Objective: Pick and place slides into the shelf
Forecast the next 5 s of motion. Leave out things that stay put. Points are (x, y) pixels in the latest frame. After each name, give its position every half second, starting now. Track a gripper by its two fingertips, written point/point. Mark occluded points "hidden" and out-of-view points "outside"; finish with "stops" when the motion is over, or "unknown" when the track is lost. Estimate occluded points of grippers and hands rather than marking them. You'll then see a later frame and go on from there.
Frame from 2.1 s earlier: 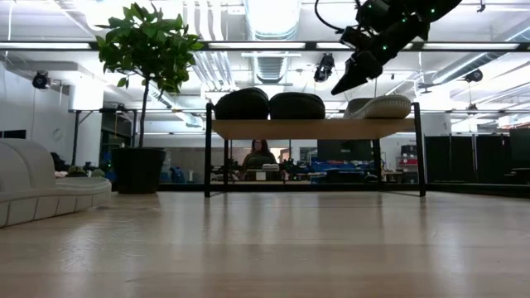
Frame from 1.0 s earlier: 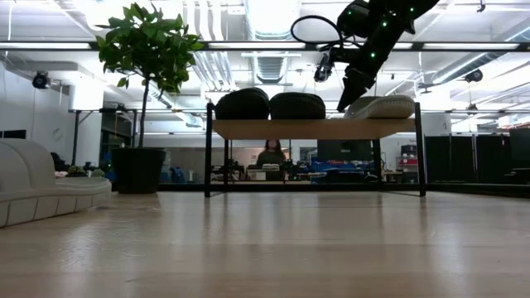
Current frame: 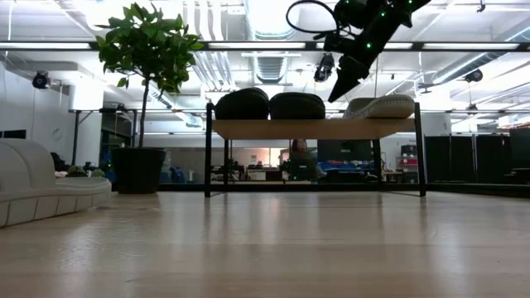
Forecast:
robot's right gripper: (329, 101)/(329, 101) (326, 98)/(326, 98) (325, 98)/(325, 98) (318, 93)/(318, 93) (301, 63)/(301, 63) (290, 31)/(290, 31) (258, 42)/(257, 43) (207, 47)/(200, 59) (149, 86)/(143, 105) (77, 42)/(74, 73) (80, 109)/(85, 113)

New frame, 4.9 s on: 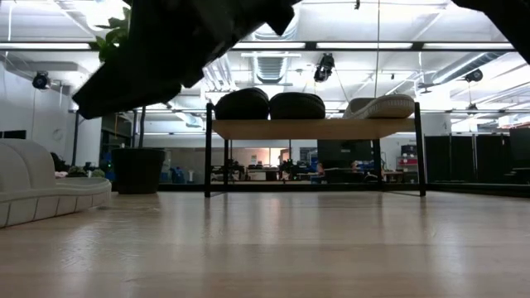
robot's right gripper: (81, 101)/(85, 111) (57, 94)/(75, 89) (30, 150)/(54, 131) outside outside outside outside (114, 118)/(127, 106) (185, 70)/(192, 63) (225, 10)/(231, 10) outside

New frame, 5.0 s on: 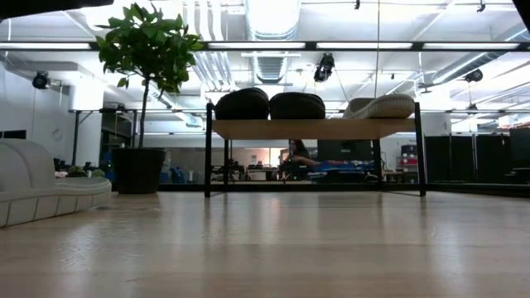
robot's right gripper: outside outside (260, 0)/(264, 0) (261, 1)/(265, 3) (261, 2)/(264, 3) (260, 1)/(264, 2) (260, 1)/(263, 2) (264, 4)/(268, 5) (296, 4)/(299, 4) outside outside

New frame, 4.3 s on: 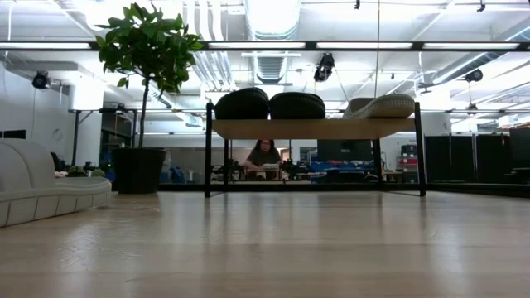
robot's left gripper: outside outside outside (153, 6)/outside (122, 58)/(103, 41) (82, 88)/(56, 59) (62, 112)/(31, 73) (32, 134)/outside (22, 143)/outside outside outside
robot's right gripper: outside outside outside outside outside outside outside outside/(322, 1) (321, 5)/(323, 7) stops

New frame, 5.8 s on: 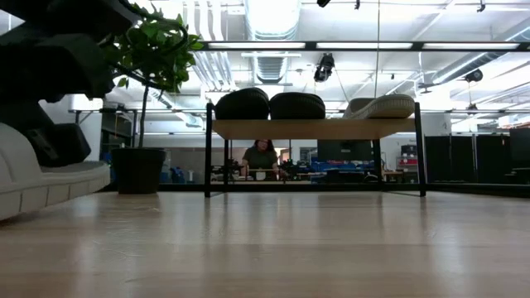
white slide sandal: (35, 174) (43, 149) (51, 74) (56, 30) hidden hidden hidden hidden hidden hidden hidden
robot's left gripper: outside outside (10, 37)/(10, 37) outside outside outside outside outside outside outside outside
robot's right gripper: (321, 5)/(322, 6) (321, 4)/(321, 6) outside outside outside outside outside outside outside outside outside

